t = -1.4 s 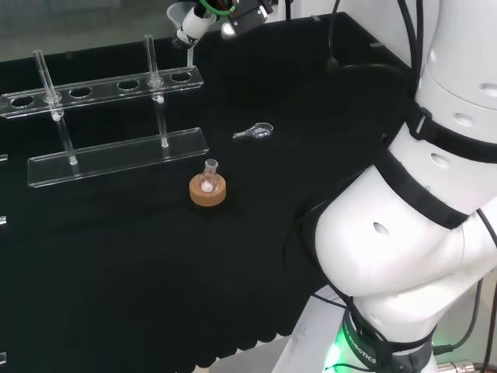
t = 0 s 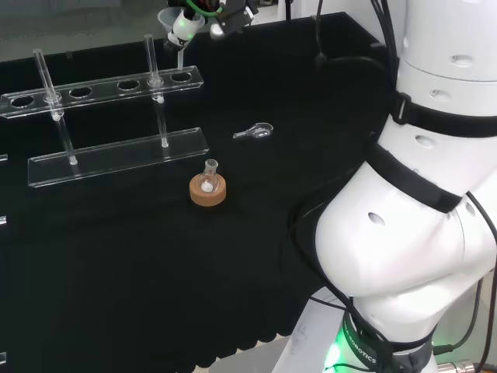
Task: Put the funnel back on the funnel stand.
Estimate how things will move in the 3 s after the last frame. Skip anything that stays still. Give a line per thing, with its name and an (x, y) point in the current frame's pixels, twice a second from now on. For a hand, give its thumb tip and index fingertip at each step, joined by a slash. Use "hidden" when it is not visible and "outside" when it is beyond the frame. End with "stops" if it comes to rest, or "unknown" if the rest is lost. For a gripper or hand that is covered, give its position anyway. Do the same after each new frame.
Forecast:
translucent plastic funnel: (177, 30) (178, 37) (179, 44) (178, 52) (179, 59) (180, 65) (181, 72)
robot hand: (169, 47)/(172, 5) (170, 54)/(172, 12) (171, 61)/(173, 18) (171, 68)/(173, 24) (169, 69)/(171, 24) (167, 69)/(170, 23) (164, 68)/(169, 21)

